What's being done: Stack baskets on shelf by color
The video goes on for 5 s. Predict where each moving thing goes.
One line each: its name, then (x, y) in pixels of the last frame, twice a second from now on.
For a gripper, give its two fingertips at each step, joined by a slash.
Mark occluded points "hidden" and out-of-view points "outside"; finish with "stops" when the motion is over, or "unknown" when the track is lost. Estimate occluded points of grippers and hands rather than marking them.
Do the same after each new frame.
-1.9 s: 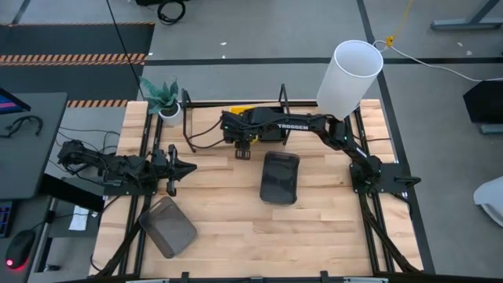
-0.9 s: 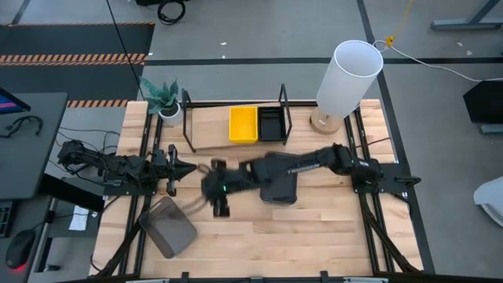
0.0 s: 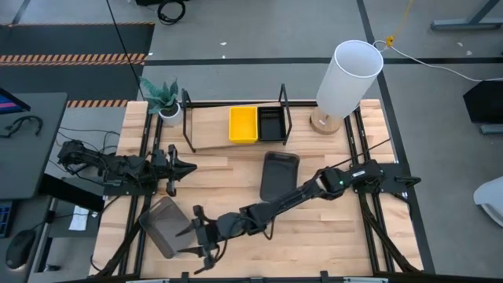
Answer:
translucent gray basket: (168, 227) (168, 227) (168, 231) (173, 243) (178, 252) stops
robot's right gripper: (177, 251)/(174, 237) (184, 241)/(183, 229) (194, 236)/(192, 225) (198, 224)/(196, 214) (197, 240)/(196, 230) (198, 252)/(197, 242) (204, 240)/(203, 230) (205, 243)/(204, 234) (201, 245)/(200, 235) (199, 246)/(198, 236) (204, 240)/(204, 230)

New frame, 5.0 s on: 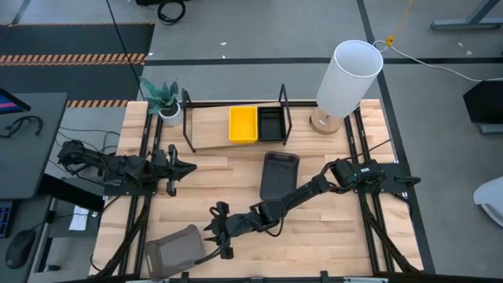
translucent gray basket: (175, 252) (175, 252) (175, 252) (181, 250) (195, 240) (209, 231) (224, 222) (224, 222) (224, 222) (224, 222) (222, 213)
robot's right gripper: (204, 240)/(204, 230) (199, 249)/(199, 239) (189, 250)/(189, 241) (202, 241)/(201, 232) (216, 232)/(215, 223) (232, 220)/(231, 212) (247, 213)/(245, 204) (260, 216)/(253, 212) (254, 215)/(246, 214) (252, 216)/(246, 216) (248, 219)/(247, 219)

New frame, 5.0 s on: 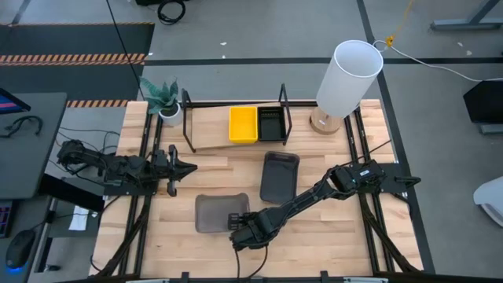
translucent gray basket: (222, 213) (214, 210) (221, 201) (253, 184) (274, 174) (281, 176) stops
robot's right gripper: (248, 219)/(247, 219) (237, 226)/(237, 226) (236, 219)/(236, 219) (263, 202)/(263, 202) (266, 199)/(266, 199) (276, 204)/(276, 203) (278, 205)/(279, 202) (277, 202)/(278, 192) (266, 201)/(266, 192) (272, 192)/(272, 184) (276, 173)/(277, 165)

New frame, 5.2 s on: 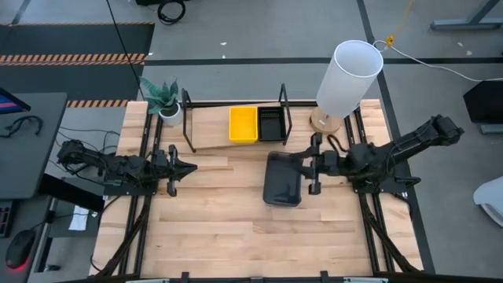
robot's left gripper: (197, 166)/(197, 168) (196, 166)/(195, 167) (202, 170)/(201, 170) (226, 172)/(226, 172) (255, 180)/(255, 182) (269, 190)/(269, 192) (273, 191)/(273, 193) (277, 196)/(277, 198) (290, 199)/(290, 203) (287, 199)/(288, 205) (283, 201)/(283, 213)
robot's right gripper: (284, 164)/(285, 156) (300, 171)/(300, 163) (314, 160)/(314, 153) (320, 165)/(319, 158) (319, 164)/(319, 157) (324, 162)/(323, 156) (330, 162)/(330, 156) (319, 164)/(319, 161) (316, 161)/(316, 160) stops

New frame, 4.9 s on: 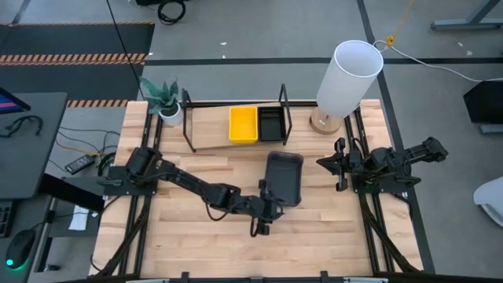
translucent gray basket: (283, 178) (283, 178) (282, 178) (279, 177) (270, 174) (253, 177) (237, 180) (222, 180) (218, 167) (213, 155) (209, 143)
dark gray basket: (283, 179) (283, 179) (282, 179) (279, 178) (270, 175) (253, 178) (237, 181) (222, 181) (218, 168) (213, 156) (209, 145)
robot's left gripper: (283, 201)/(283, 213) (283, 202)/(283, 212) (280, 195)/(280, 204) (278, 196)/(279, 202) (276, 199)/(276, 199) (258, 206)/(258, 206) (232, 207)/(233, 210) (211, 202)/(212, 209) (209, 204)/(209, 205) (205, 189)/(205, 190) (205, 165)/(205, 165)

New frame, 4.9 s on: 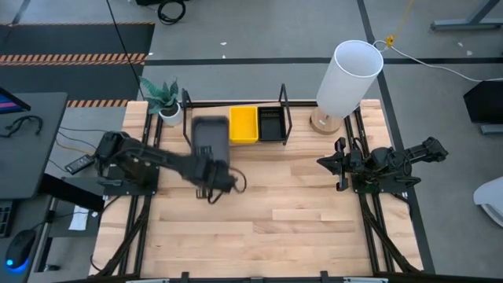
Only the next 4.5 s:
translucent gray basket: (210, 145) (207, 136) (205, 128) (203, 123) stops
dark gray basket: (210, 146) (207, 138) (205, 130) (204, 124) stops
robot's left gripper: (206, 169)/(206, 170) (202, 154)/(202, 154) (201, 145)/(201, 147) (201, 140)/(202, 147) (202, 133)/(205, 142) (204, 147)/(205, 155) (203, 171)/(203, 177) (204, 166)/(204, 169) (206, 161)/(206, 162) (203, 162)/(203, 162)

